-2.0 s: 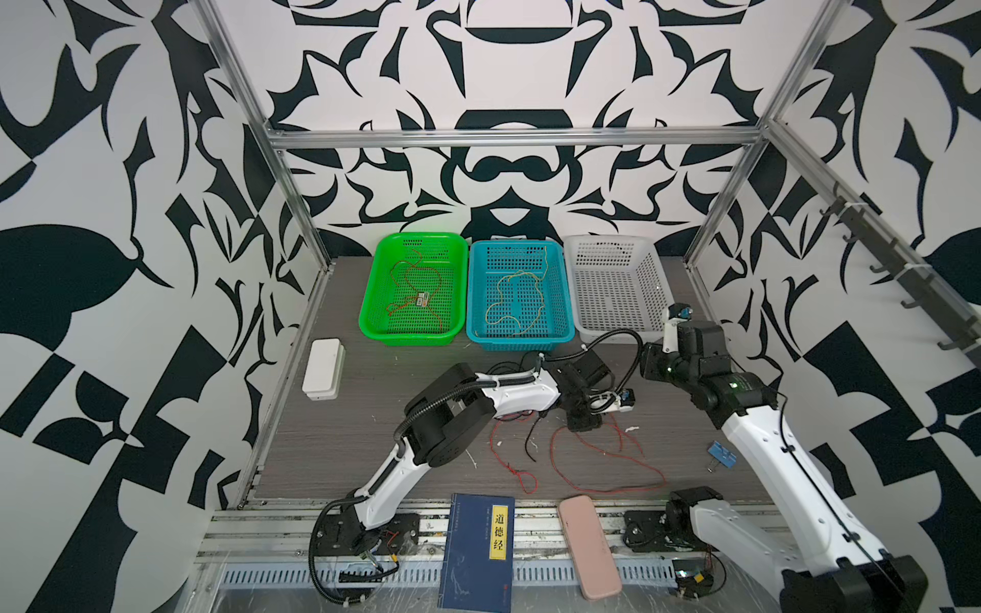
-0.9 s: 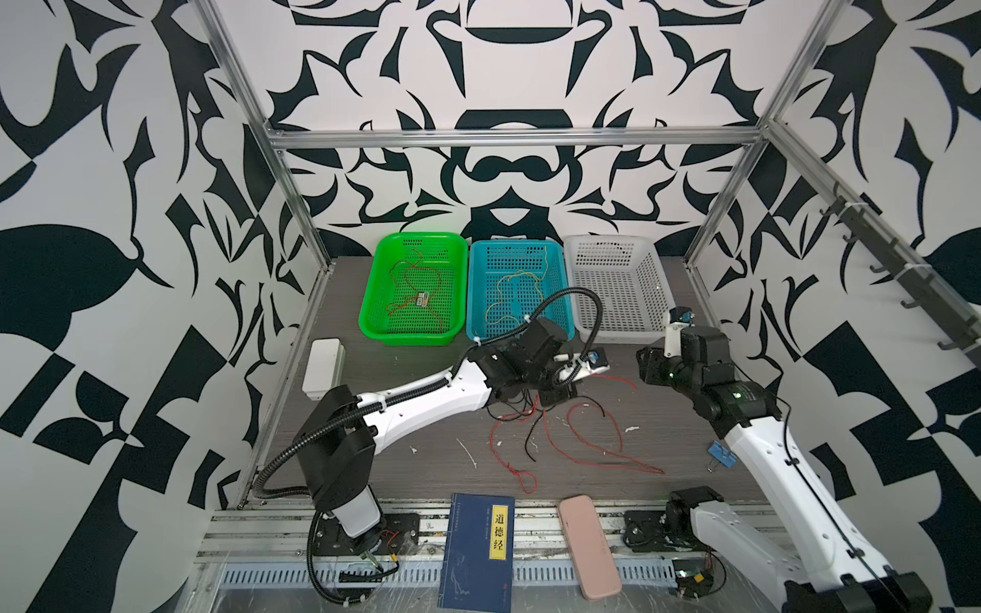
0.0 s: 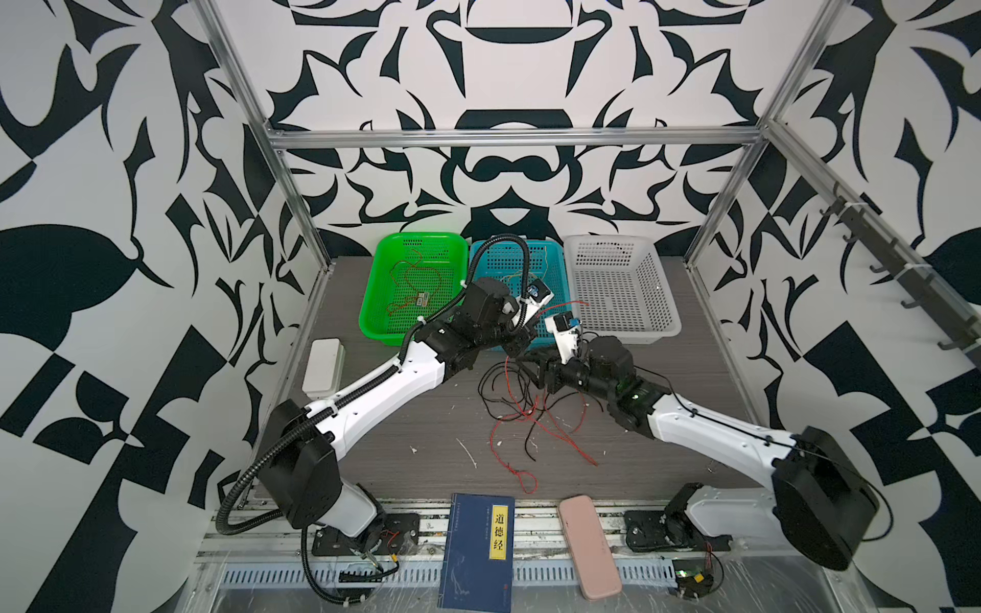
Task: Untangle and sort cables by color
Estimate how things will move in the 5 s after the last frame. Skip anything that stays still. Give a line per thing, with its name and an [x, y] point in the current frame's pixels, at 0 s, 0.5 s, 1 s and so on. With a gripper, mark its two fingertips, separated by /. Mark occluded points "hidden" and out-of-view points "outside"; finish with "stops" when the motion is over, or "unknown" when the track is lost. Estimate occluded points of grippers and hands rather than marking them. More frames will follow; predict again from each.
long red cable: [555, 392] [556, 388] [552, 368] [511, 309] [488, 281] [469, 260] [477, 281] [498, 265] [479, 254] [452, 244] [324, 284]
left gripper: [518, 348]/[523, 345] [513, 342]/[518, 339] [507, 306]/[510, 302] [465, 245]/[467, 239] [427, 218]/[429, 212] [379, 190]/[381, 183] [378, 237]/[378, 231] [383, 216]/[383, 210] [333, 202]/[333, 196] [273, 192]/[273, 185] [203, 205]/[204, 200]
right gripper: [518, 357]/[532, 382] [504, 354]/[520, 377] [504, 348]/[517, 369] [521, 350]/[528, 363] [527, 336]/[532, 345] [542, 329]/[546, 334] [548, 321]/[553, 326] [594, 315]/[597, 320] [630, 313]/[632, 318] [664, 311]/[665, 317] [719, 350]/[713, 365]

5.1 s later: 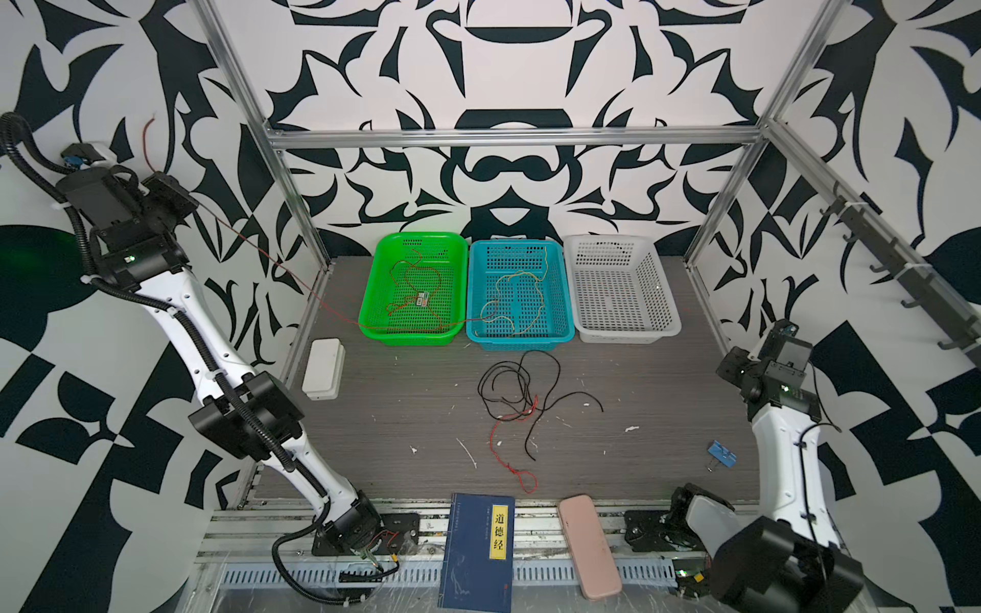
long red cable: [307, 290] [374, 233] [414, 256] [437, 278] stops
left gripper: [193, 207]/[195, 202] [323, 135]/[322, 129] [404, 179]/[404, 173] [430, 237]/[430, 229] [441, 279]/[441, 257] [445, 275]/[451, 253] [474, 297]/[494, 282] [488, 320]/[509, 314] [481, 318]/[499, 313] [478, 316]/[491, 312] [479, 302]/[485, 300]
right gripper: [727, 356]/[719, 371] [671, 328]/[676, 356] [643, 337]/[657, 368] [639, 345]/[654, 377] [635, 348]/[651, 380] [633, 349]/[648, 382] [631, 350]/[647, 382] stops

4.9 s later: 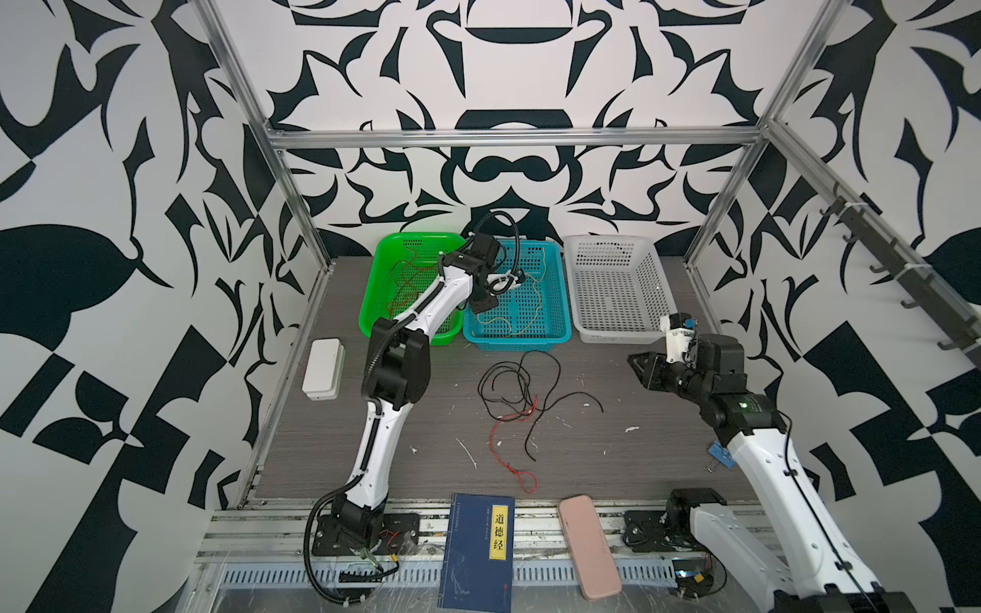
left gripper: [481, 311]/[487, 310] [454, 266]/[459, 262] [430, 261]/[435, 252] [440, 268]/[446, 251] [459, 276]/[468, 258] [492, 285]/[508, 278] [490, 296]/[503, 292] [486, 288]/[497, 285] [494, 296]/[500, 294] [501, 268]/[507, 265] [470, 266]/[476, 262]

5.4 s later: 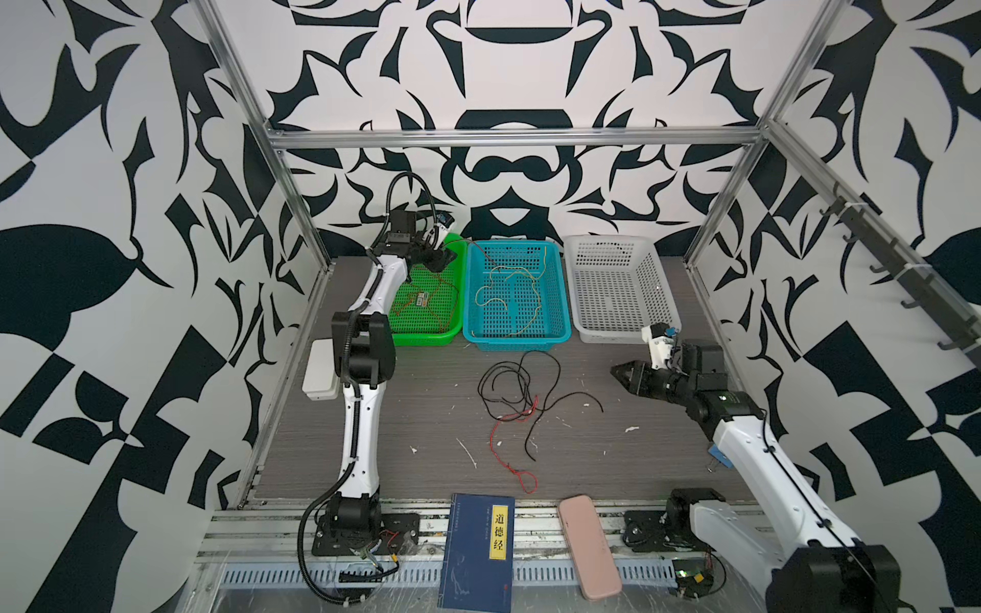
left gripper: [444, 265]/[451, 259] [432, 270]/[440, 262] [434, 280]/[443, 270] [426, 280]/[432, 274] [422, 282]/[428, 276] [420, 264]/[425, 257] [411, 265]/[415, 258] [403, 280]/[409, 262] [414, 281]/[423, 265] [418, 290]/[428, 275] [425, 270]/[429, 241]

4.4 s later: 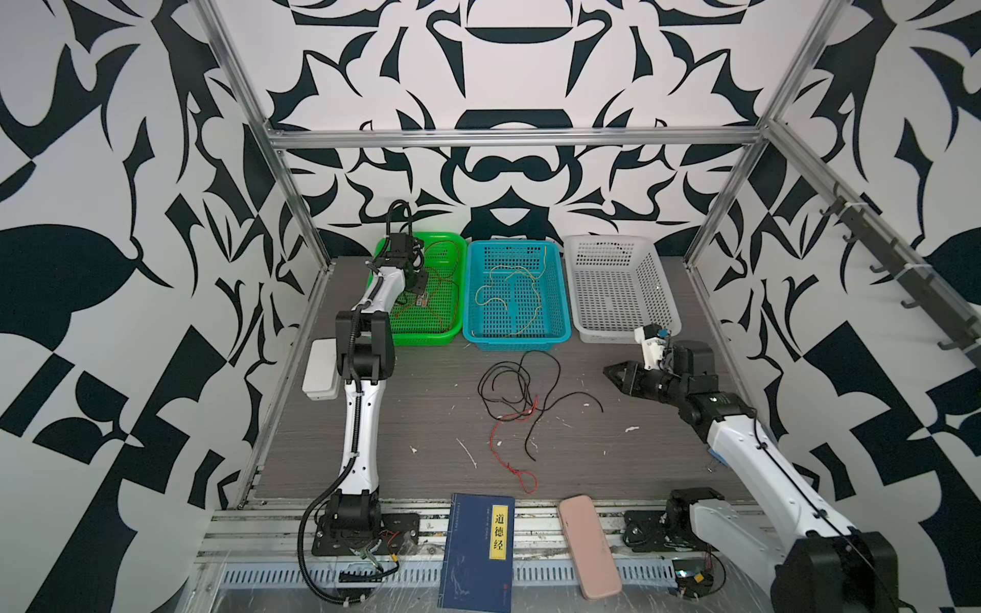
twisted red cable: [513, 444] [513, 444] [513, 444] [513, 444] [513, 444] [513, 444] [513, 444] [513, 444] [516, 437] [518, 397] [518, 338]
left gripper: [417, 294]/[428, 282] [423, 274]/[429, 247] [471, 348]/[489, 318] [489, 439]/[513, 423] [501, 464]/[524, 455] [503, 473]/[526, 466] [504, 479]/[527, 474] [510, 480]/[526, 478] [514, 470]/[523, 469] [520, 422]/[525, 420] [527, 353]/[528, 348]
right gripper: [602, 368]/[621, 391] [599, 375]/[616, 396] [593, 376]/[600, 394] [589, 375]/[595, 395] [586, 374]/[593, 394] [584, 373]/[592, 393] [584, 372]/[592, 392] [584, 372]/[592, 392] [581, 378]/[592, 398] [566, 383]/[580, 404] [544, 384]/[562, 407]

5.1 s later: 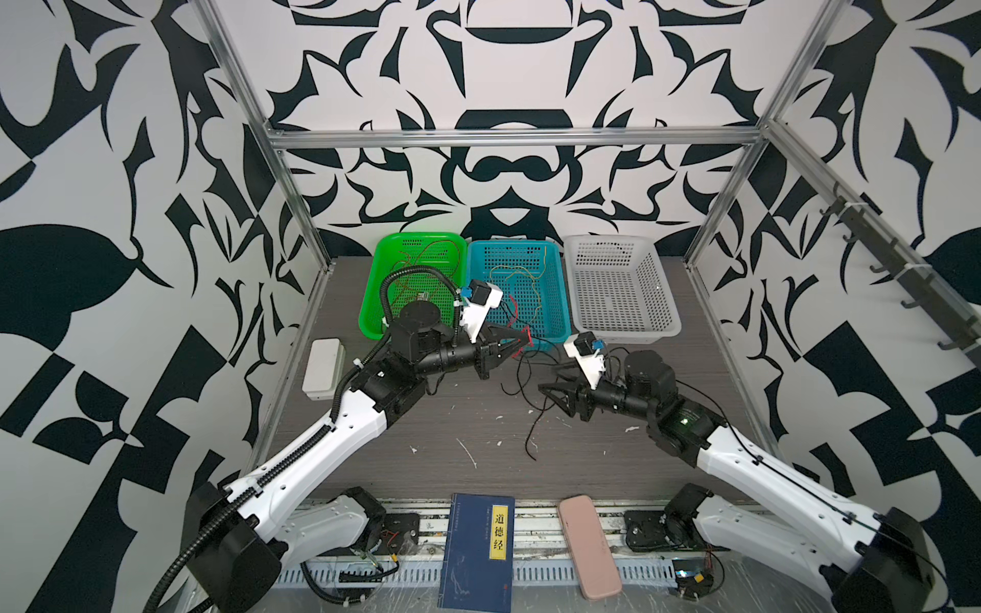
twisted red cable: [518, 326] [524, 332] [528, 335] [512, 319] [491, 299] [470, 274] [479, 289] [484, 297] [483, 296] [484, 285] [487, 263]
black cable: [535, 382] [536, 387] [537, 390] [530, 387] [517, 384] [488, 374] [480, 380] [482, 385] [481, 388] [481, 384] [482, 372]
left gripper: [529, 339]/[529, 334] [531, 335]/[531, 331] [531, 330]/[531, 326] [508, 306]/[507, 301] [481, 277]/[480, 269] [458, 249]/[455, 241] [469, 258]/[466, 252] [477, 266]/[475, 259] [485, 260]/[484, 254] [486, 245]/[484, 238] [479, 216]/[476, 210]
right gripper: [540, 385]/[558, 408] [522, 370]/[540, 391] [507, 355]/[523, 375] [513, 354]/[527, 377] [527, 364]/[540, 388] [528, 369]/[544, 390] [487, 335]/[506, 357] [471, 311]/[485, 328] [474, 319]/[482, 328] [488, 329]/[494, 336] [507, 348]/[513, 355]

